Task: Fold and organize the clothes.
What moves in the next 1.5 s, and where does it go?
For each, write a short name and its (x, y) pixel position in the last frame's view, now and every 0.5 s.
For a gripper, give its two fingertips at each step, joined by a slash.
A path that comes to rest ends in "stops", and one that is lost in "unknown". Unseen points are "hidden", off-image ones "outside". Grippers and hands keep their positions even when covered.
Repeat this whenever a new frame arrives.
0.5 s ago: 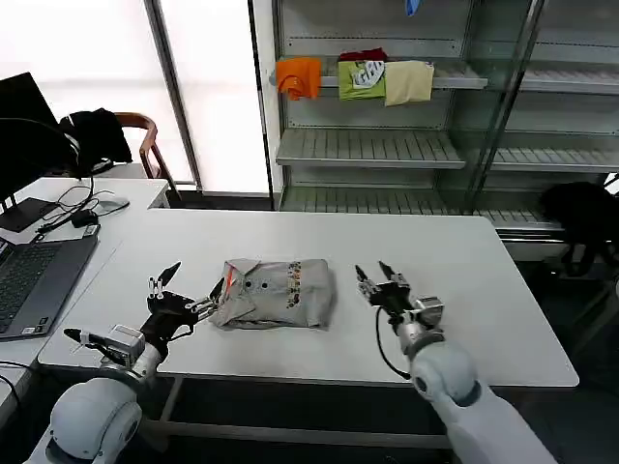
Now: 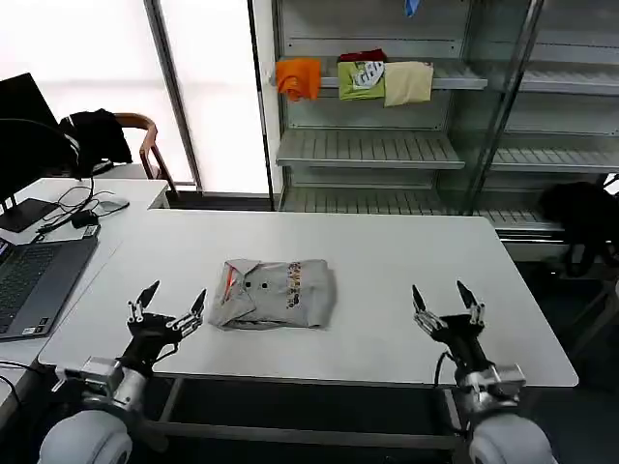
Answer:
left gripper: (159, 280)/(205, 289) (138, 298)/(186, 303) (131, 308)/(179, 312) (124, 314)/(170, 318)
right gripper: (413, 284)/(458, 280) (439, 320)/(488, 316) (450, 328)/(503, 326) (459, 334)/(513, 334)

